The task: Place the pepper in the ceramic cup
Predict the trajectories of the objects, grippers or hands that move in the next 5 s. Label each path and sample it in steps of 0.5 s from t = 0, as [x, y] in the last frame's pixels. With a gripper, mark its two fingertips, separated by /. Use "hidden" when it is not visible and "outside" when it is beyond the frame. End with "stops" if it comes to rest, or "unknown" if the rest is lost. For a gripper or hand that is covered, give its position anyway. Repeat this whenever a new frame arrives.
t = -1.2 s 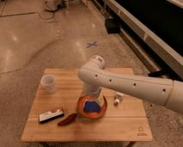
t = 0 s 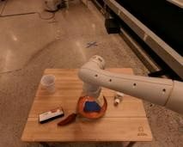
robot's right gripper: [99, 105]/[81, 96] [99, 105]/[81, 96] [99, 105]/[81, 96] [97, 108]/[78, 100] [85, 120]/[68, 110] [81, 117]/[67, 104] [82, 121]/[68, 108] [78, 126]/[65, 112] [77, 126]/[65, 113] [75, 121]/[70, 115] [74, 115]/[73, 114]

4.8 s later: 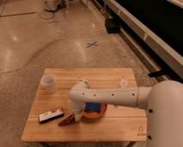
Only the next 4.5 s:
dark red chili pepper: [68, 120] [68, 112] [68, 103] [68, 92] [68, 88] [68, 86] [66, 78] [60, 73] [56, 70] [53, 71]
robot's right gripper: [74, 117]/[73, 115] [73, 109]/[72, 108] [71, 97]/[70, 96] [72, 86]/[71, 85] [72, 84]/[71, 83] [72, 81]/[71, 80] [69, 74]/[68, 74] [63, 69]/[62, 69] [59, 66]/[58, 65] [58, 70]/[53, 66]

